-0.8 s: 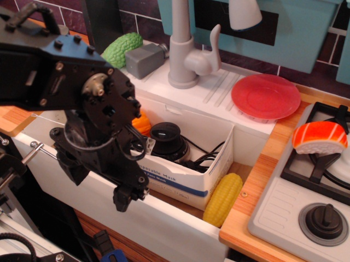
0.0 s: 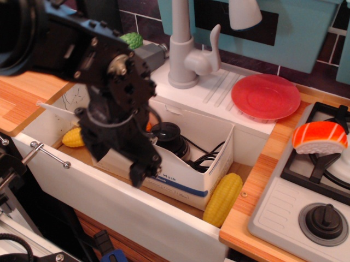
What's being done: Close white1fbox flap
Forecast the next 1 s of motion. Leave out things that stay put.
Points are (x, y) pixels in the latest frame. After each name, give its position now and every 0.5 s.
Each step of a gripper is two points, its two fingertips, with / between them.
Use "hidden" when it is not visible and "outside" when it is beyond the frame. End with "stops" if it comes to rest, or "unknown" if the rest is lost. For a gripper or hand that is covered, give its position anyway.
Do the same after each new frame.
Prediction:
white cardboard box flap: (123, 139) (144, 125) (158, 122)
black robot gripper: (97, 160)/(136, 187) (136, 138)/(169, 163) (165, 127)/(195, 150)

